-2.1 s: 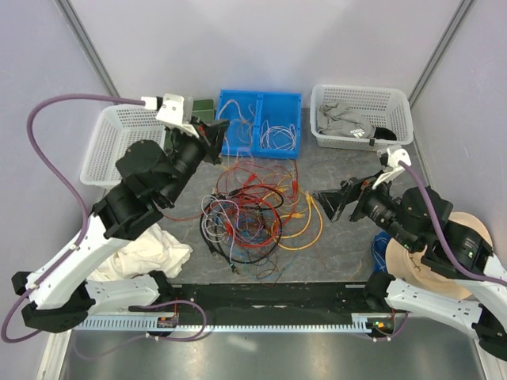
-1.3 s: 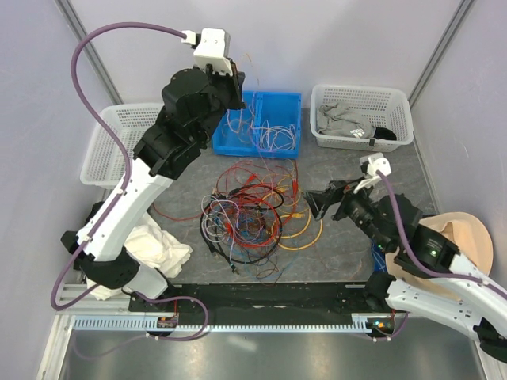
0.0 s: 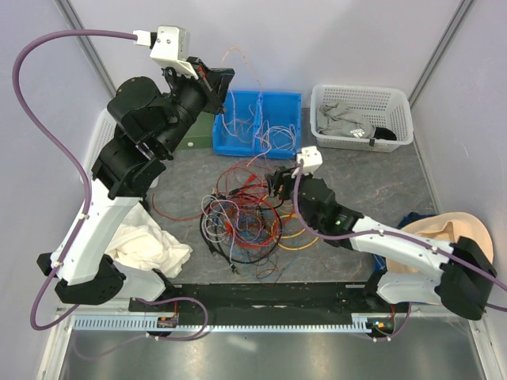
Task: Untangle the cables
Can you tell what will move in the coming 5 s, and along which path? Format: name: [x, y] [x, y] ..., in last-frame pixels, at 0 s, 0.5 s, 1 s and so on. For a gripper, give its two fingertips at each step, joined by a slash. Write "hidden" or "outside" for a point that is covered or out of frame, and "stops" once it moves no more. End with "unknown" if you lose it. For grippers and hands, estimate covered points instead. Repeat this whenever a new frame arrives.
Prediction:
thin orange wire: [240, 91] [241, 92] [241, 91] [239, 68] [236, 63] [233, 61] [236, 69] [241, 64] [238, 56] [252, 59] [252, 65]
robot's left gripper: [232, 69]/[232, 69] [234, 71]/[234, 71] [237, 72]/[237, 72] [227, 39]/[227, 39] [210, 10]/[210, 10] [222, 18]/[222, 18] [231, 38]/[231, 38] [233, 32]/[233, 32] [224, 6]/[224, 6] [247, 26]/[247, 26] [264, 52]/[264, 52]
robot's right gripper: [267, 174]/[284, 170] [255, 170]/[275, 163] [250, 163]/[250, 163] [292, 200]/[292, 200] [289, 199]/[313, 196] [254, 162]/[280, 156] [259, 128]/[259, 128] [293, 172]/[293, 172] [289, 194]/[308, 193] [260, 142]/[285, 130] [234, 120]/[249, 115]

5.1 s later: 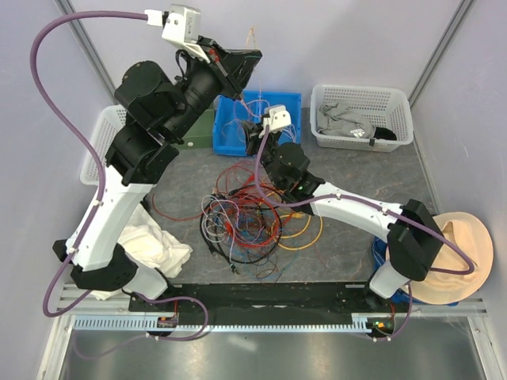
thin orange wire: [252, 67] [238, 57] [231, 50] [233, 51] [232, 58] [235, 87] [239, 110] [238, 120] [237, 124] stops
robot's left gripper: [260, 52]/[260, 52] [231, 22]/[231, 22] outside outside outside [243, 34]/[243, 34] [239, 69]/[239, 69] [245, 81]/[245, 81] [230, 105]/[253, 102] [219, 88]/[247, 85] [226, 197]/[250, 198]
robot's right gripper: [245, 122]/[245, 122] [275, 164]/[275, 164] [293, 205]/[293, 205] [307, 222]/[307, 222] [303, 227]/[316, 228] [297, 195]/[320, 197] [302, 195]/[326, 194] [305, 193]/[331, 192] [306, 193]/[332, 191] [304, 194]/[329, 193] [294, 213]/[315, 210]

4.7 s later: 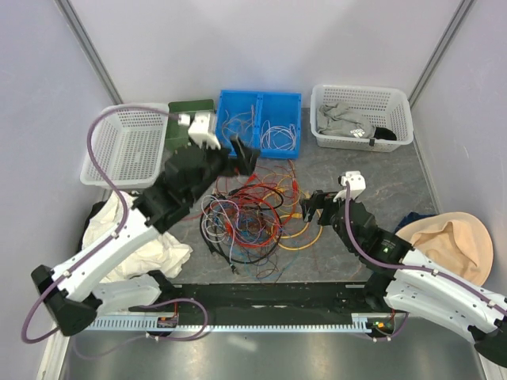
short red network cable: [253, 215] [253, 215] [254, 216] [260, 214] [271, 207] [276, 208] [279, 209] [279, 209] [275, 206] [265, 200] [245, 179]
thick black cable: [241, 224] [241, 224] [241, 224] [247, 220] [259, 209] [264, 209] [268, 209] [268, 209] [271, 207] [277, 204] [277, 209]
yellow network cable: [295, 219] [295, 219] [295, 219] [296, 219] [302, 217] [306, 216] stops
thin white wire: [220, 219] [220, 219] [220, 219] [224, 223] [236, 229] [241, 231] [245, 232] [245, 232] [244, 231] [242, 231] [236, 236]
thin blue wire: [250, 236] [250, 236] [250, 236] [253, 232] [262, 225] [269, 223] [273, 222] [273, 222] [274, 222] [274, 223] [269, 225]
robot's left gripper: [231, 148]/[257, 149] [222, 210]/[246, 210] [210, 215]/[233, 214] [205, 216]/[228, 215] [209, 202]/[232, 201] [266, 202]/[281, 217] [265, 202]/[274, 221] [283, 234]/[293, 255] [282, 229]/[293, 244] [279, 231]/[279, 231] [266, 204]/[266, 204]
robot's right gripper: [302, 200]/[326, 198] [286, 225]/[307, 220] [270, 221]/[284, 217] [282, 203]/[282, 203] [296, 179]/[296, 179] [293, 187]/[293, 187] [295, 191]/[295, 191] [295, 191]/[295, 191] [294, 192]/[294, 192] [297, 191]/[319, 185] [294, 199]/[319, 194]

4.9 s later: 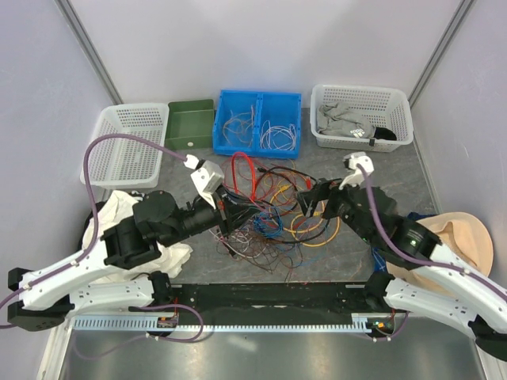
short red network cable: [244, 179] [247, 178] [241, 168] [219, 136] [237, 134] [240, 125] [242, 118] [249, 122] [249, 121] [237, 108] [224, 100]
robot's left gripper: [265, 205]/[265, 205] [267, 209]/[267, 209] [262, 187]/[262, 187] [256, 168]/[256, 168] [272, 168]/[272, 168] [271, 146]/[271, 146] [280, 140]/[280, 140] [269, 125]/[269, 125] [278, 117]/[278, 117] [279, 145]/[279, 145] [248, 101]/[248, 101]
robot's right gripper: [297, 193]/[322, 188] [299, 200]/[318, 191] [280, 211]/[294, 199] [274, 208]/[289, 194] [238, 194]/[250, 182] [262, 192]/[277, 180] [247, 207]/[262, 194] [253, 209]/[253, 209] [279, 217]/[279, 217] [269, 168]/[269, 168] [279, 205]/[279, 205]

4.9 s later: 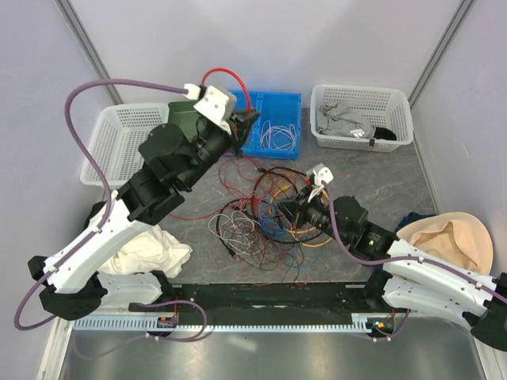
short red network cable: [228, 99] [212, 102] [206, 102] [203, 101] [200, 99] [147, 108] [137, 142] [135, 152] stops
robot's left gripper: [258, 110]/[258, 110] [228, 90]/[228, 90] [237, 108]/[237, 108] [244, 116]/[244, 116] [240, 116]/[240, 116] [169, 89]/[169, 89] [131, 111]/[143, 102] [160, 117]/[183, 103] [201, 191]/[225, 187] [216, 201]/[239, 194] [219, 199]/[240, 190]
robot's right gripper: [275, 202]/[275, 202] [284, 198]/[284, 198] [284, 203]/[284, 203] [267, 187]/[267, 187] [262, 189]/[262, 189] [278, 202]/[278, 202] [286, 203]/[286, 203] [285, 205]/[285, 205] [300, 206]/[300, 206] [312, 216]/[312, 216] [314, 217]/[315, 217]

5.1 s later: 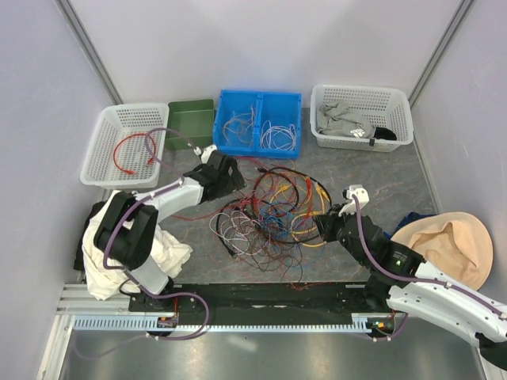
robot's left gripper: [219, 194]/[241, 184] [215, 196]/[234, 185] [218, 194]/[219, 193] [216, 181]/[216, 181] [222, 121]/[222, 121] [212, 177]/[237, 172] [210, 181]/[229, 175] [206, 182]/[216, 178] [211, 187]/[211, 187] [214, 189]/[214, 189] [224, 172]/[224, 172]
robot's right gripper: [314, 216]/[315, 216] [317, 217]/[318, 217] [318, 218]/[319, 218] [318, 218]/[319, 217] [302, 214]/[309, 212] [293, 207]/[301, 204] [294, 211]/[302, 208] [294, 210]/[302, 207] [297, 211]/[305, 208] [301, 212]/[309, 209] [291, 216]/[301, 211]

